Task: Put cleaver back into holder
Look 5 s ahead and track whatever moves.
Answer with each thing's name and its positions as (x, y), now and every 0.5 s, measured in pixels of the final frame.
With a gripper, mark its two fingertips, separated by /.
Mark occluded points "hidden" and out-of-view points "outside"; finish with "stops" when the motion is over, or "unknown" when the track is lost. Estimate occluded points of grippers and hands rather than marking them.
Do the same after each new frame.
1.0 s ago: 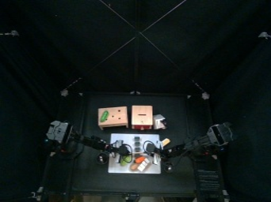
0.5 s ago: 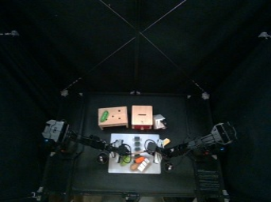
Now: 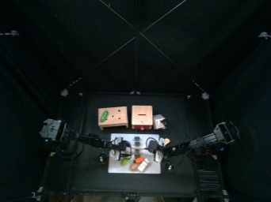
toy cleaver: (142, 148) (141, 146) (144, 143) (148, 140) (152, 136) (161, 131) (163, 126) (162, 125) stops
robot's left gripper: (132, 149)/(130, 159) (131, 142)/(130, 151) (128, 137)/(127, 146) (127, 136)/(126, 146) (124, 132)/(123, 141) (121, 131)/(121, 141) stops
robot's right gripper: (149, 151)/(149, 148) (149, 150)/(149, 149) (150, 149)/(151, 148) (152, 148)/(152, 147) (160, 139)/(161, 139) (168, 135)/(168, 134) (169, 131)/(169, 131) (168, 131)/(168, 131) stops

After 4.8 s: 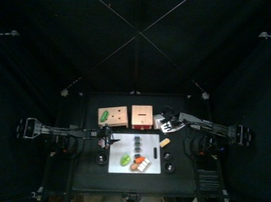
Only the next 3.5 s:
robot's right gripper: (167, 131)/(168, 131) (165, 130)/(166, 130) (164, 129)/(166, 129) (162, 129)/(166, 128) (161, 128)/(166, 127) (161, 124)/(166, 123) (160, 124)/(165, 123) (159, 124)/(164, 123)

